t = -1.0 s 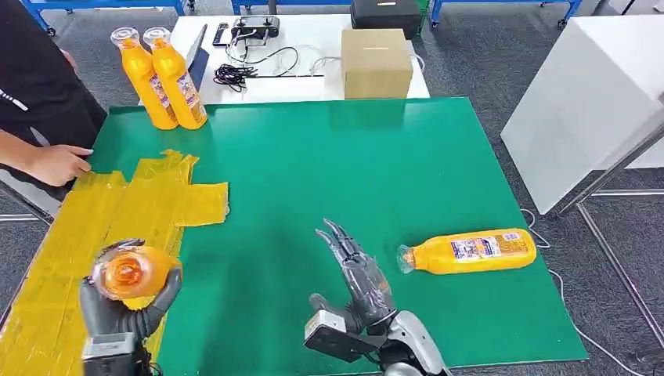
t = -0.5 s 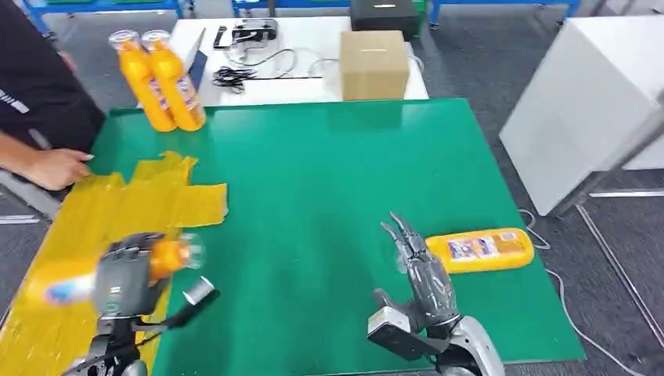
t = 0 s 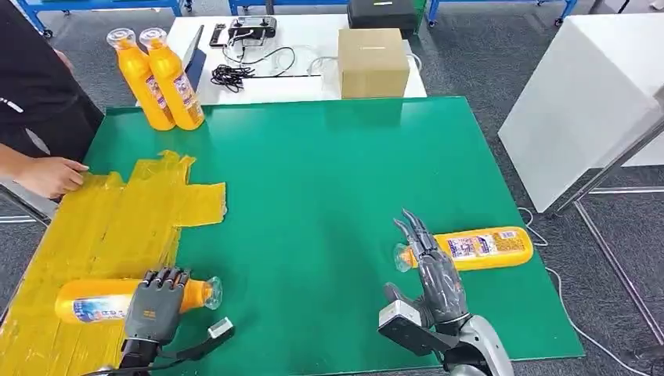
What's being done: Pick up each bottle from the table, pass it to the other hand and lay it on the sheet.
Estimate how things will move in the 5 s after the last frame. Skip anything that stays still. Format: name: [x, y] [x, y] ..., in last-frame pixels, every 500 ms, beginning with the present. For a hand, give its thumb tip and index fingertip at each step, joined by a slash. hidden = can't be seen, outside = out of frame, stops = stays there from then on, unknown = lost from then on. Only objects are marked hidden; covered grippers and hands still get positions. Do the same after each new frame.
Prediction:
orange juice bottle: [135, 298] [142, 271] [135, 209] [115, 109] [112, 87] [115, 85] stops
orange juice bottle: [469, 251] [469, 251] [469, 251] [469, 251] [469, 251] [469, 251] [469, 251] [469, 251] [467, 249] [449, 241] [402, 236]
left robot hand: [178, 306]/[187, 270] [210, 316]/[201, 267] [157, 310]/[151, 241] [125, 310]/[125, 232] [119, 306]/[123, 228] [118, 301]/[124, 223] [117, 297]/[126, 219] [117, 296]/[126, 217] [119, 290]/[129, 213] [123, 286]/[134, 210] [137, 296]/[148, 219]
right robot hand: [389, 287]/[394, 219] [395, 293]/[416, 223] [452, 325]/[475, 254] [526, 322]/[549, 253] [529, 305]/[551, 240] [513, 285]/[534, 227] [498, 269]/[517, 216] [489, 264]/[505, 214] [484, 260]/[491, 220] [470, 256]/[470, 220] [426, 258]/[423, 216]
human hand on the left: [88, 167]/[84, 180] [107, 221]/[101, 256] [104, 186]/[109, 223] [122, 125]/[130, 142] [109, 131]/[115, 141] [86, 153]/[91, 161] [68, 173]/[71, 180] [65, 180]/[69, 188] stops

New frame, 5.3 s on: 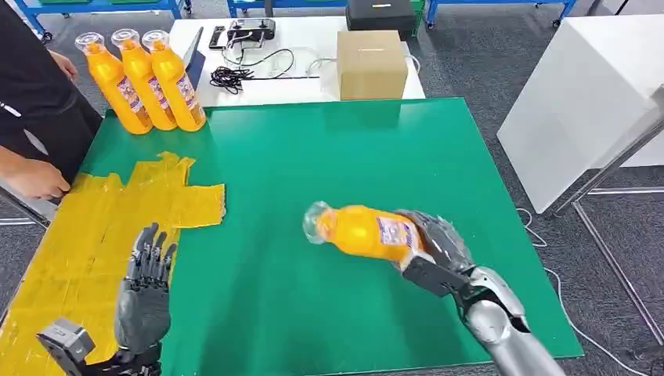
orange juice bottle: [373, 233] [333, 218] [292, 202] [247, 219] [197, 257] [164, 282] [159, 285] [160, 275] [151, 268] [137, 275] [136, 264]
left robot hand: [145, 301]/[156, 224] [179, 294]/[170, 217] [212, 287]/[185, 210] [217, 287]/[179, 209] [203, 290]/[158, 213] [191, 293]/[144, 229] [190, 291]/[142, 249] [190, 288]/[156, 243] [177, 289]/[176, 241] [168, 288]/[168, 240] [181, 284]/[167, 232]
right robot hand: [399, 260]/[394, 213] [361, 249]/[360, 199] [323, 239]/[325, 184] [290, 252]/[287, 195] [259, 282]/[246, 222] [239, 302]/[217, 243] [240, 314]/[213, 249] [253, 323]/[242, 242] [284, 310]/[286, 225] [307, 297]/[297, 219] [312, 297]/[298, 223]
human hand on the left: [64, 181]/[68, 189] [66, 179]/[71, 187] [69, 176]/[73, 185] [72, 173]/[77, 182] [76, 169]/[82, 179] [76, 170]/[82, 181] [67, 177]/[73, 188] [62, 177]/[65, 189] [60, 178]/[57, 189] [65, 193]/[60, 204] [88, 217]/[79, 244]

